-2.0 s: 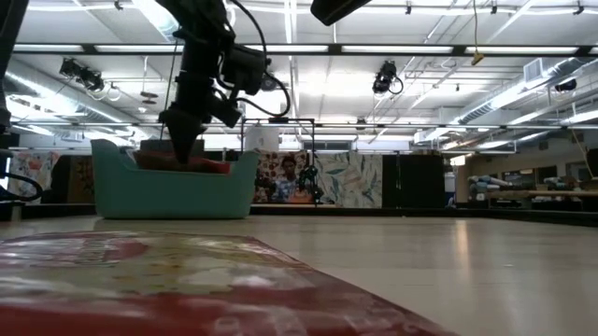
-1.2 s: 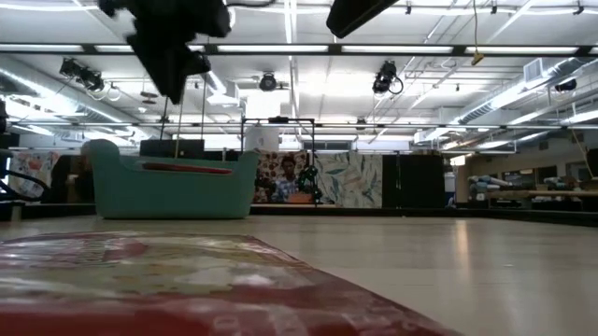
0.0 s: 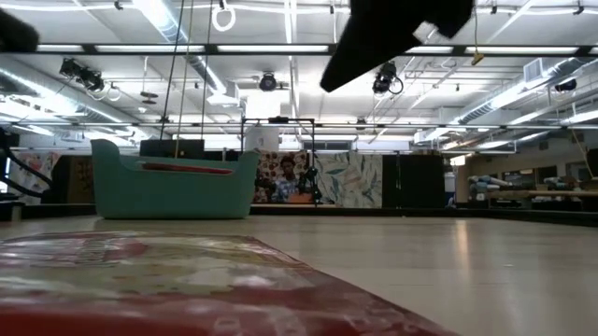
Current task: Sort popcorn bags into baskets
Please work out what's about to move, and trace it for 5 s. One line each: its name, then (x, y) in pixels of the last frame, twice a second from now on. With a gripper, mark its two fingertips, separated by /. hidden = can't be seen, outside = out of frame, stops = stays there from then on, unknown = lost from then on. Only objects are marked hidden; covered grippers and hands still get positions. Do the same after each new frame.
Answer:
red popcorn bag: hidden hidden (39, 226) (59, 226) (79, 227) (76, 222) (73, 217) (76, 195) (112, 120) (177, 91) (206, 82)
robot's left gripper: outside outside (3, 216)/outside (88, 168)/(60, 179) outside outside outside outside (101, 52)/(101, 52) (168, 42)/(168, 42) (200, 41)/(200, 41)
robot's right gripper: (327, 88)/(329, 80) (278, 77)/(280, 70) (264, 68)/(265, 62) (272, 63)/(273, 58) (275, 65)/(277, 62) (273, 63)/(276, 60) (270, 60)/(273, 58) (270, 61)/(272, 59) (260, 55)/(266, 56) (250, 44)/(258, 48) (244, 38)/(253, 43)

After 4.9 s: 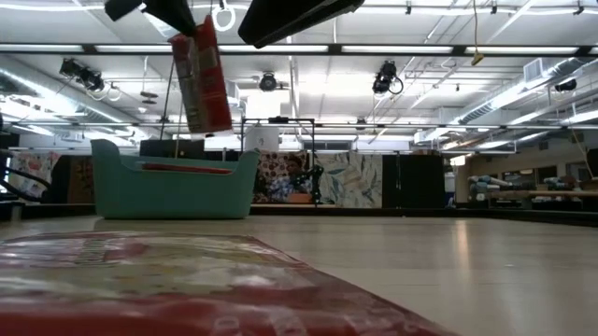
red popcorn bag: (202, 78) (222, 95) (216, 119) (208, 140) (190, 147) (186, 165) stops
red popcorn bag: (168, 287) (168, 287) (168, 287) (168, 287) (168, 287) (168, 287) (168, 287) (168, 287) (168, 287) (168, 287) (248, 275)
robot's left gripper: (195, 37)/(195, 37) (218, 60)/(218, 60) (217, 82)/(217, 82) (191, 120)/(190, 120) (158, 130)/(157, 130) (154, 126)/(147, 128) (167, 113)/(159, 106) (183, 57)/(164, 41) (163, 62)/(128, 41) (109, 167)/(41, 156) (132, 263)/(69, 277)
robot's right gripper: (245, 40)/(254, 44) (244, 33)/(253, 39) (243, 28)/(255, 35) (243, 25)/(255, 33) (244, 16)/(256, 26) (246, 19)/(256, 27) (250, 39)/(257, 40) (328, 49)/(328, 47) (378, 45)/(350, 66) (372, 114)/(343, 128) (355, 199)/(311, 163)

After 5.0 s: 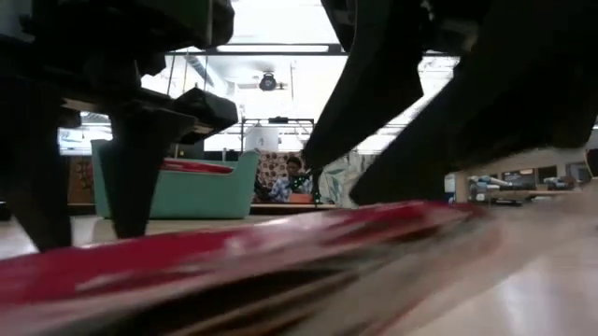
red popcorn bag: (248, 275) (266, 287) (266, 275) (171, 167) (216, 143) (315, 134) (307, 108) (285, 66) (260, 48) (230, 44) (210, 58)
robot's left gripper: (132, 263)/(69, 277) (156, 263)/(105, 281) (161, 264)/(110, 282) (217, 241)/(184, 261) (221, 168)/(192, 180) (228, 119)/(211, 132) (251, 86)/(236, 97) (244, 84)/(239, 86) (216, 66)/(213, 68) (192, 50)/(190, 53) (184, 73)/(183, 76)
robot's right gripper: (355, 199)/(311, 163) (366, 238)/(311, 178) (360, 247)/(307, 187) (287, 198)/(251, 155) (310, 153)/(305, 146) (356, 131)/(355, 130) (305, 88)/(306, 88) (291, 34)/(293, 37) (309, 0)/(312, 11) outside outside

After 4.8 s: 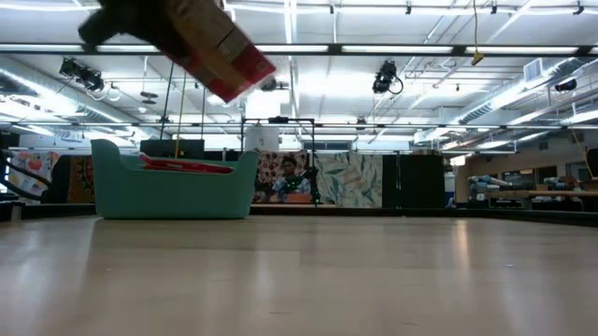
red popcorn bag: (213, 42) (206, 81) (198, 117) (199, 137) (194, 151) (186, 161) (186, 161) (189, 163) stops
robot's left gripper: (188, 52)/(187, 55) (186, 97)/(185, 99) (189, 127)/(189, 130) (178, 137)/(181, 143) (169, 114)/(178, 117) (185, 102)/(190, 101) (196, 141)/(196, 139) (181, 160)/(184, 166) (191, 139)/(192, 143) (220, 91)/(215, 84) (227, 75)/(221, 68)

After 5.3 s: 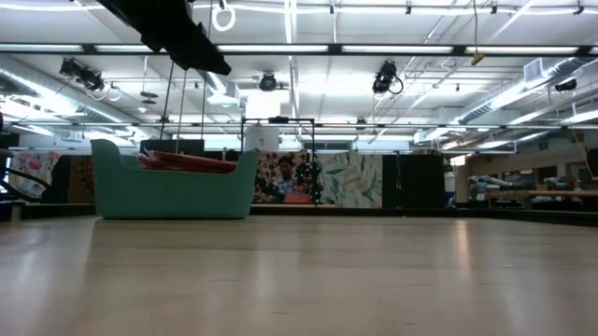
red popcorn bag: hidden (579, 241) (526, 238) (438, 234) (349, 230) (344, 229) (326, 227) (300, 216) (292, 193) (284, 173) (276, 160)
robot's left gripper: (229, 72)/(223, 63) (229, 70)/(224, 61) (230, 64)/(223, 54) (240, 117)/(232, 111) (258, 129)/(252, 122) (251, 132)/(244, 126) (248, 130)/(239, 123) (247, 131)/(238, 124) (244, 128)/(234, 122) (243, 114)/(218, 110) (246, 107)/(228, 108)
robot's right gripper: outside outside (419, 200)/(418, 199) (431, 186)/(428, 184) (452, 222)/(422, 197) (416, 240)/(389, 211) (396, 233)/(377, 209) (363, 222)/(353, 208) (349, 208)/(349, 207) (320, 157)/(320, 157) (304, 132)/(304, 132)

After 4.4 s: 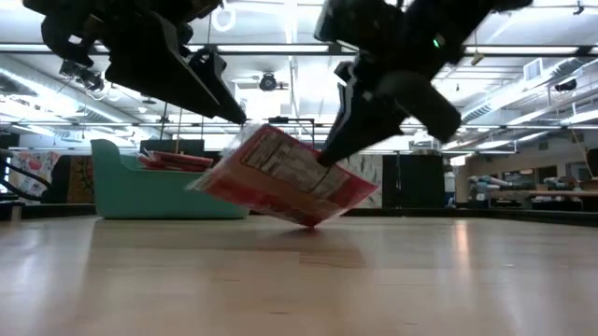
red popcorn bag: (286, 175) (278, 162) (270, 149) (262, 136) (226, 97) (217, 97) (194, 126) (191, 136) (187, 149) stops
robot's left gripper: (242, 119)/(218, 112) (245, 107)/(223, 106) (240, 108)/(234, 109) (229, 94)/(228, 94) (205, 57)/(204, 58) (195, 76)/(195, 77) (180, 109)/(180, 110) (172, 128)/(175, 131) (155, 120)/(166, 124) (191, 95)/(191, 89) (184, 59)/(177, 50)
robot's right gripper: (322, 166)/(322, 165) (309, 138)/(309, 138) (286, 114)/(286, 114) (318, 89)/(318, 92) (357, 62)/(357, 64) (375, 73)/(375, 76) (372, 68)/(372, 71) (365, 60)/(365, 63) (362, 57)/(363, 61) (372, 60)/(372, 64) (393, 95)/(393, 99)

